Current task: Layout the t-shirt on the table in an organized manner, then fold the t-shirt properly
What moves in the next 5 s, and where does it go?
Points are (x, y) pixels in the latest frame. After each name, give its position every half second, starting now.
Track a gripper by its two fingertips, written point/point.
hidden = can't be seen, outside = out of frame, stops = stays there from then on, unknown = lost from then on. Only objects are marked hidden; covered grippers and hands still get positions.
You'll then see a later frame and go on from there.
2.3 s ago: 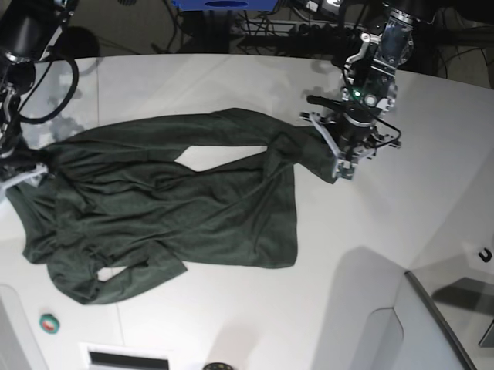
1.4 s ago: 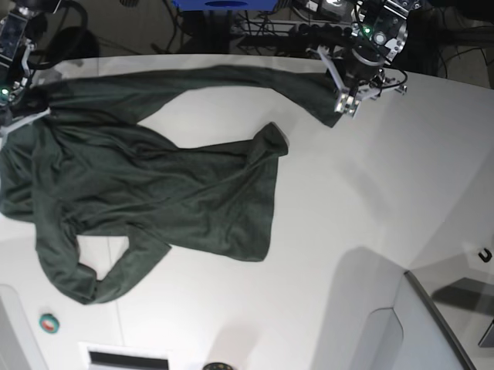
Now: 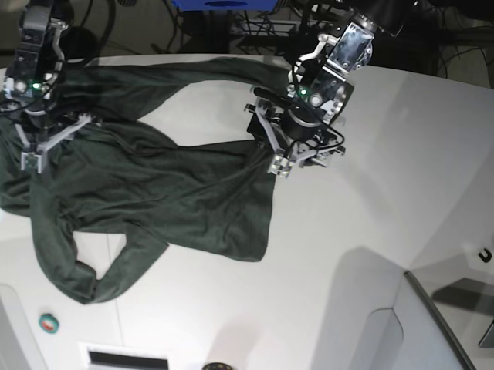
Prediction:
dark green long-sleeved t-shirt: (136, 171) (140, 166) (144, 164) (148, 163) (147, 162) (174, 176) (170, 251) (161, 230) (172, 209) (174, 205) (174, 197)
robot's left gripper: (297, 162)/(263, 147) (291, 155)/(290, 155) (312, 156)/(311, 155) (316, 157)/(315, 157) (311, 177)/(310, 176) (335, 248)/(333, 247) (357, 368)/(356, 367) (352, 188)/(351, 187) (369, 156)/(368, 155) (374, 155)/(373, 155) (375, 147)/(374, 147)
robot's right gripper: (72, 146)/(57, 142) (0, 140)/outside (15, 133)/outside (30, 123)/(27, 121) (6, 131)/(5, 130) (32, 231)/(30, 231) outside (65, 170)/(63, 170) (71, 144)/(70, 144) (75, 136)/(74, 136) (72, 119)/(52, 115)

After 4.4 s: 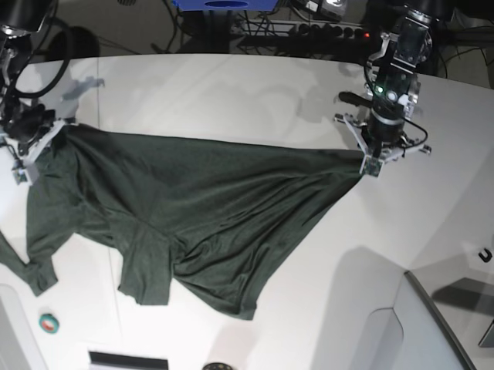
dark green long-sleeved t-shirt: (174, 207) (174, 199) (176, 195) (176, 193) (176, 193) (176, 193) (176, 193) (184, 187) (184, 187) (190, 192) (210, 199)
robot's left gripper: (375, 166)/(374, 165) (375, 147)/(374, 147) (375, 143)/(374, 143) (375, 138)/(374, 138) (375, 134)/(373, 133) (375, 136)/(374, 135) (375, 136)/(374, 135) (390, 140)/(389, 139) (390, 139)/(389, 139) (394, 166)/(393, 166) (438, 174)/(437, 174)
robot's right gripper: (66, 150)/(65, 150) (76, 118)/(62, 116) (15, 152)/outside (82, 213)/(60, 211) (110, 201)/(94, 200) (98, 204)/(96, 204) (97, 203)/(97, 203) (95, 206)/(86, 206) (82, 236)/(82, 236) (75, 270)/(74, 270) (64, 311)/(64, 311)

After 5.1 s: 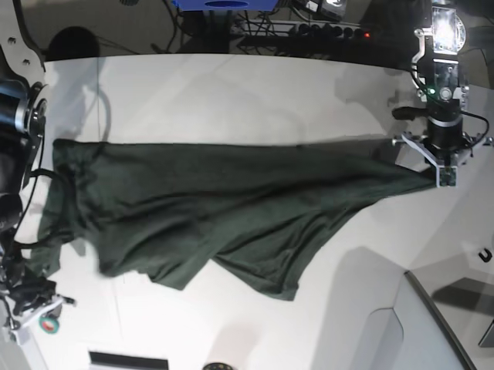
dark green long-sleeved t-shirt: (215, 200) (222, 199) (229, 198) (232, 197) (238, 197) (243, 189) (237, 189) (228, 207) stops
robot's left gripper: (446, 179)/(444, 179) (451, 174)/(450, 174) (450, 156)/(449, 156) (450, 157)/(449, 157) (450, 157)/(449, 157) (487, 178)/(486, 179) (453, 273)/(452, 273) (416, 259)/(415, 259) (425, 253)/(408, 255) (367, 183)/(351, 182) (366, 191)/(351, 190)
robot's right gripper: (61, 318)/(61, 317) (108, 259)/(83, 259) (141, 239)/(115, 239) (100, 213)/(74, 213) (100, 191)/(96, 191) (73, 191)/(71, 192) (38, 251)/(36, 251) (59, 242)/(57, 242) (59, 249)/(57, 249) (62, 238)/(60, 238) (69, 219)/(68, 219)

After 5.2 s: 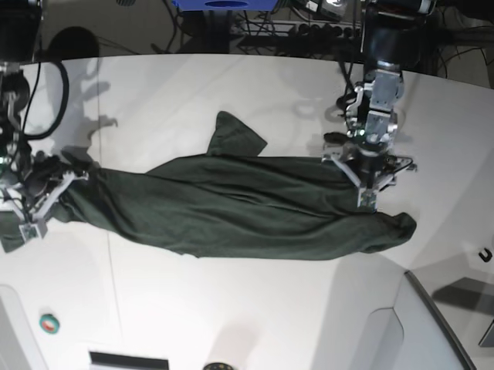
dark green long-sleeved t-shirt: (232, 205) (233, 190) (235, 176) (236, 164) (239, 162) stops
robot's left gripper: (374, 186)/(359, 184) (414, 162)/(400, 159) (406, 186)/(390, 184) (392, 170)/(376, 168) (411, 155)/(397, 153) (407, 179)/(391, 177) (413, 160)/(397, 158) (439, 155)/(424, 156) stops
robot's right gripper: (69, 205)/(67, 205) (84, 160)/(82, 160) (87, 171)/(69, 170) (102, 203)/(85, 204) (55, 197)/(40, 192) (64, 204)/(46, 202) (121, 191)/(99, 194) (135, 180)/(113, 182) (124, 200)/(123, 200) (142, 191)/(125, 192) (144, 200)/(143, 200)

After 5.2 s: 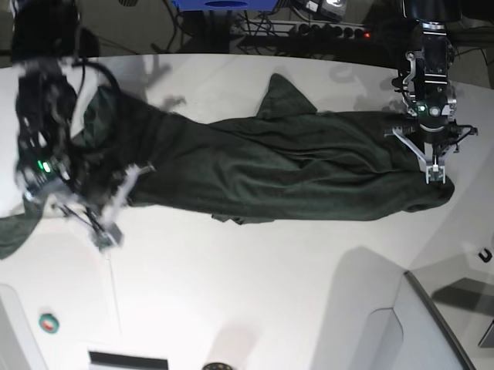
dark green long-sleeved t-shirt: (242, 162) (247, 148) (247, 146) (247, 146) (247, 146) (238, 151) (230, 156) (219, 189) stops
robot's left gripper: (439, 155)/(424, 155) (454, 157)/(439, 158) (458, 154)/(443, 156) (457, 153)/(443, 155) (457, 153)/(443, 155) (457, 155)/(443, 157) (401, 154)/(385, 153) (386, 178)/(371, 177) (389, 205)/(374, 204) (419, 237)/(404, 239) (400, 235)/(386, 234)
robot's right gripper: (138, 203)/(137, 204) (174, 75)/(174, 75) (178, 78)/(159, 86) (188, 116)/(162, 128) (175, 129)/(174, 130) (172, 179)/(170, 180) (163, 238)/(161, 239) (104, 303)/(102, 304) (103, 295)/(101, 295) (105, 281)/(103, 282) (112, 277)/(110, 277)

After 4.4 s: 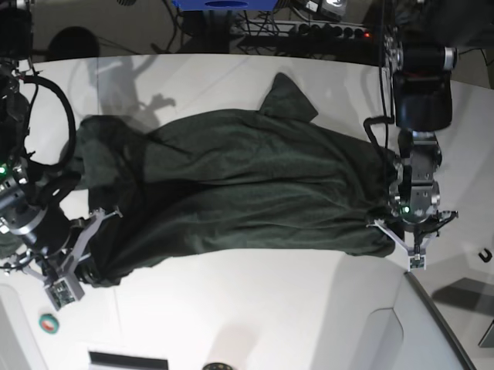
dark green long-sleeved t-shirt: (218, 188) (218, 187) (218, 187) (218, 187) (218, 187) (233, 170) stops
robot's left gripper: (419, 235)/(404, 237) (404, 234)/(389, 233) (398, 217)/(398, 217) (433, 200)/(433, 200) (368, 196)/(368, 196) (403, 165)/(403, 165) (435, 207)/(411, 210) (421, 203)/(397, 203) (409, 208)/(384, 207) (421, 227)/(395, 230) (384, 225)/(372, 224)
robot's right gripper: (105, 281)/(103, 282) (111, 277)/(109, 277) (111, 277)/(109, 278) (112, 277)/(110, 278) (112, 270)/(110, 270) stops

